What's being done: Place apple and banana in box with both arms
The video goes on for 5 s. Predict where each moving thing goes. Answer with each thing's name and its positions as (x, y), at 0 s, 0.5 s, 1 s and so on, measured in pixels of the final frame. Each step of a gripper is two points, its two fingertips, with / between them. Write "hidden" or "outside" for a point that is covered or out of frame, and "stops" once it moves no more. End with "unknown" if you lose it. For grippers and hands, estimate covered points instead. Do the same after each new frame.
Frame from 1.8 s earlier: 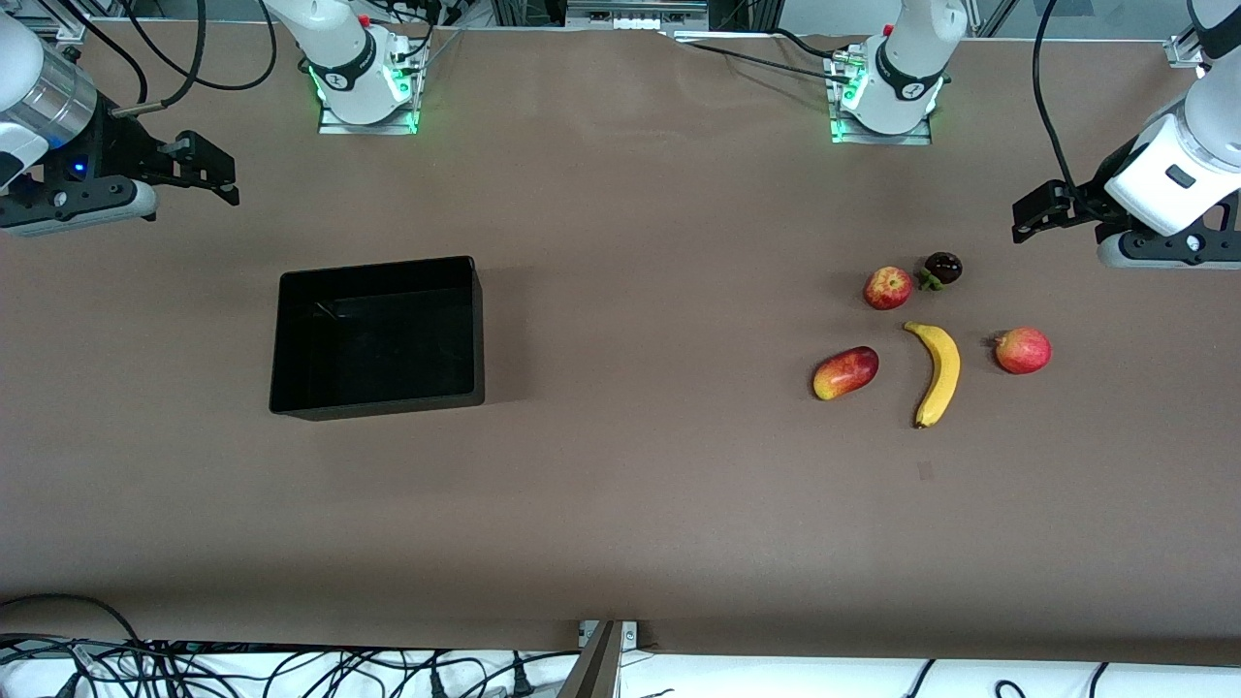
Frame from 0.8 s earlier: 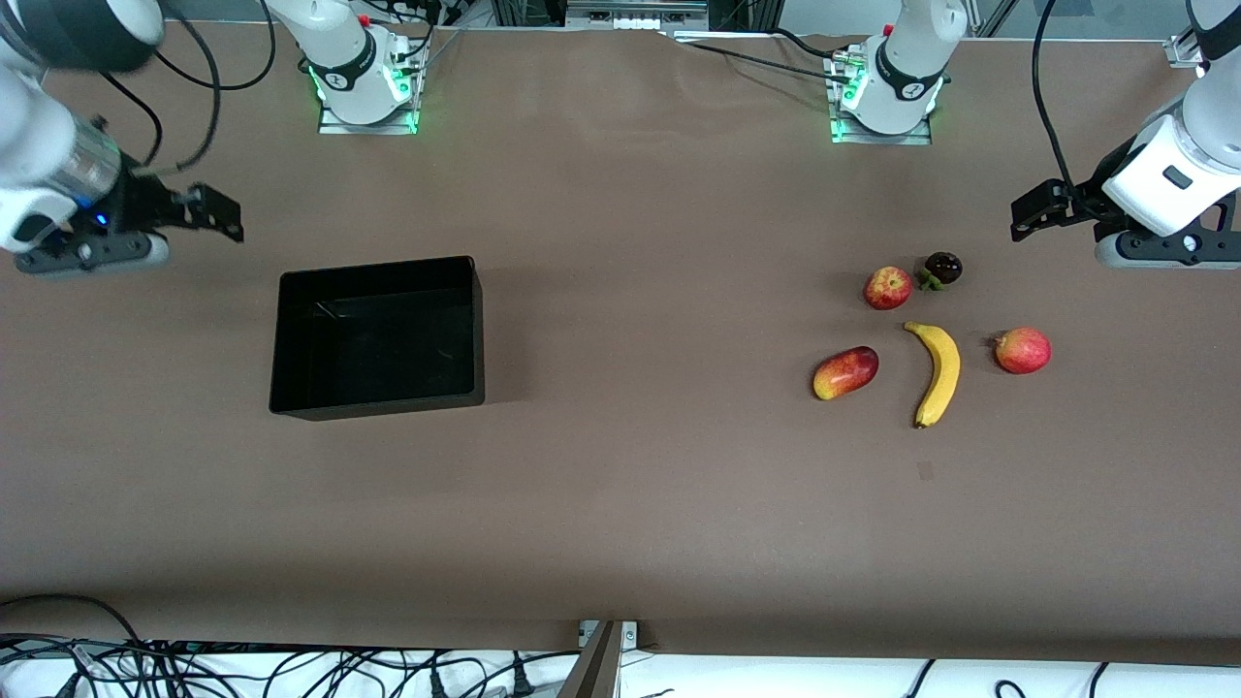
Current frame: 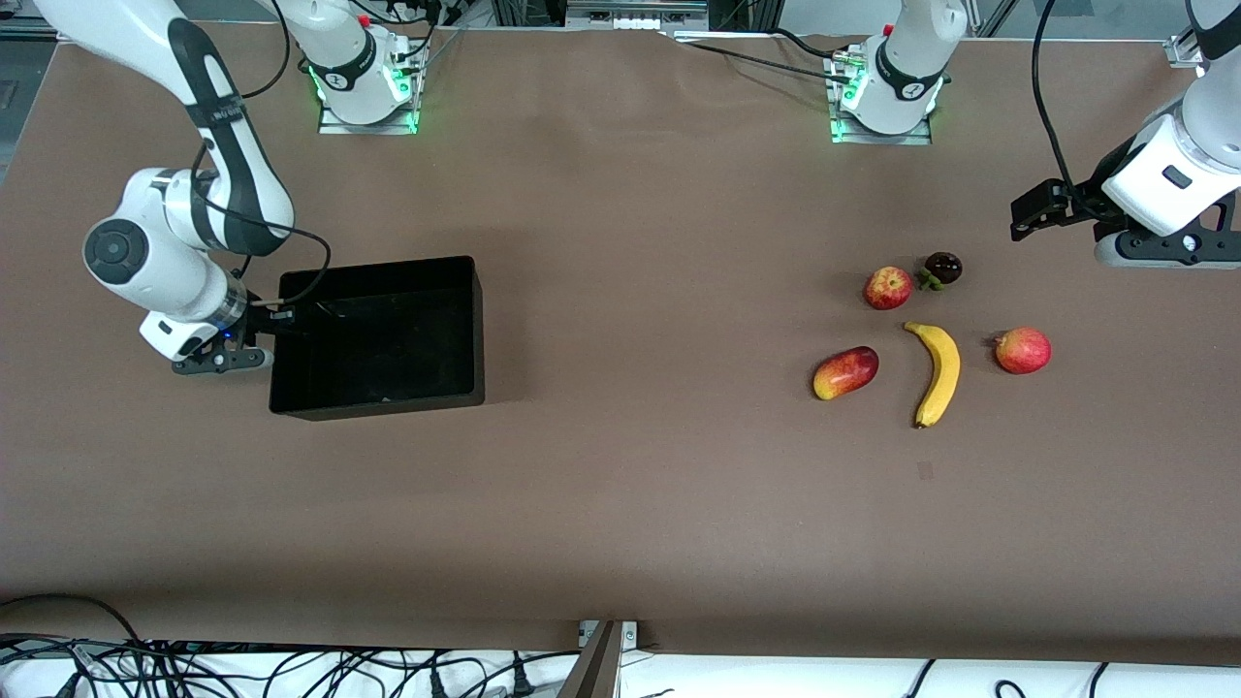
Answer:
black box: (378, 337) (379, 337) (405, 344) (517, 346) (653, 343) (707, 339) stops
robot's left gripper: (1016, 234)/(1092, 235) (1016, 234)/(1092, 235) (1016, 234)/(1092, 235) (1014, 229)/(1090, 230) (1014, 226)/(1089, 227) (990, 227)/(1060, 228) (917, 264)/(976, 268) (877, 275)/(929, 283) (860, 288)/(909, 296) (869, 283)/(904, 290) (793, 280)/(835, 284)
robot's right gripper: (253, 340)/(305, 335) (272, 342)/(296, 340) (292, 344)/(295, 343) (411, 349)/(414, 349) (561, 330)/(563, 330) (611, 330)/(613, 330) (596, 340)/(624, 340) (452, 347)/(515, 350) (279, 272)/(350, 270) (200, 233)/(273, 227) (192, 236)/(263, 230)

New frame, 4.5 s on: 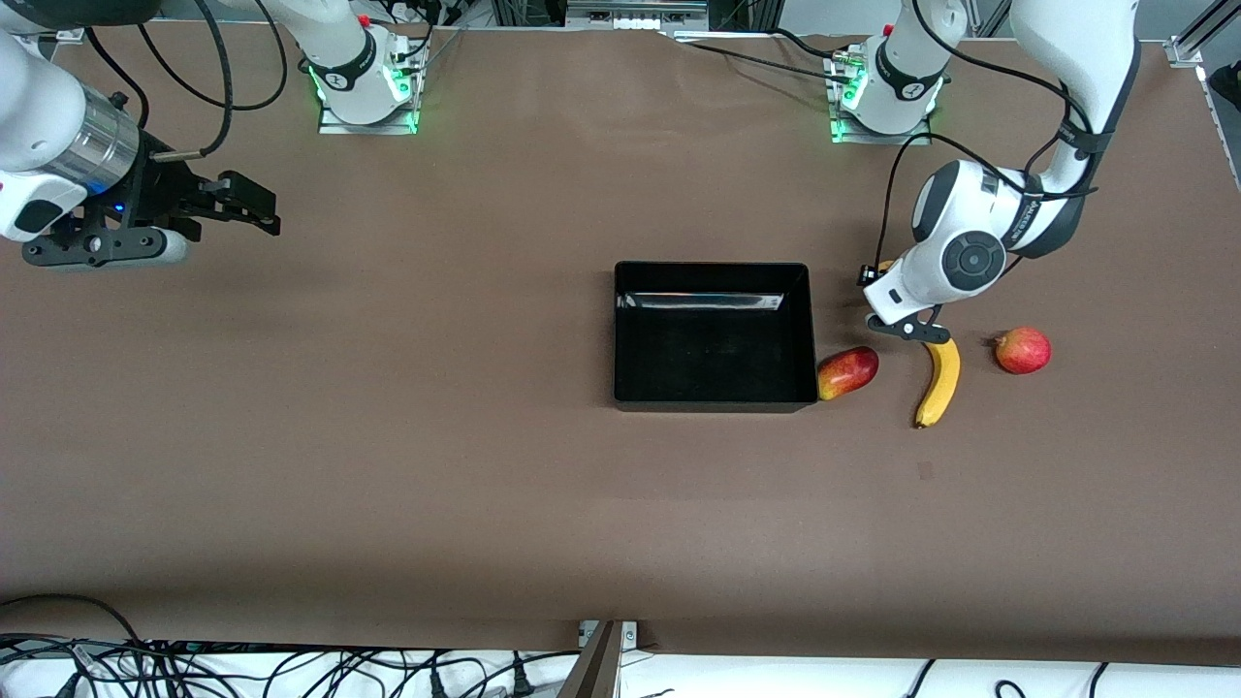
red-yellow apple: (892, 279) hidden hidden hidden (756, 308) (756, 308) (756, 308) (756, 308) (756, 308) (756, 308) hidden
yellow banana: (938, 372) (938, 372) (938, 372) (938, 372) (938, 372) (938, 372) (938, 372) (938, 372) (942, 362) (864, 335) (718, 314)
robot's left gripper: (868, 284)/(903, 290) (801, 280)/(843, 284) (731, 310)/(768, 310) (729, 315)/(771, 315) (785, 314)/(846, 313) (926, 373)/(985, 391) (901, 385)/(948, 408) (912, 379)/(956, 402) (937, 378)/(954, 387) (876, 349)/(895, 359) (696, 320)/(715, 325)
robot's right gripper: (202, 234)/(274, 228) (193, 236)/(264, 230) (187, 237)/(259, 230) (178, 241)/(253, 234) (167, 247)/(243, 241) (166, 255)/(242, 249) stops

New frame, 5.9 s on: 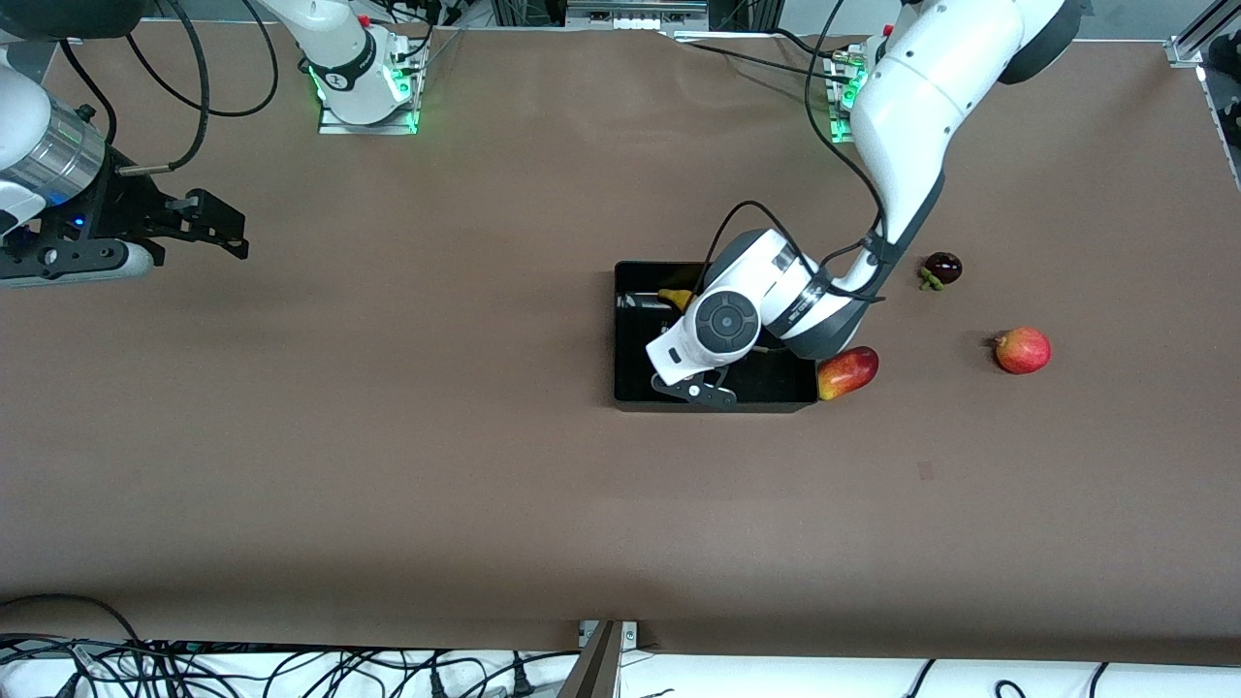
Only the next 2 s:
robot's left gripper: (680, 341)/(714, 350) (803, 331)/(873, 338) (958, 282)/(1035, 286) (1037, 240)/(1114, 241) unknown

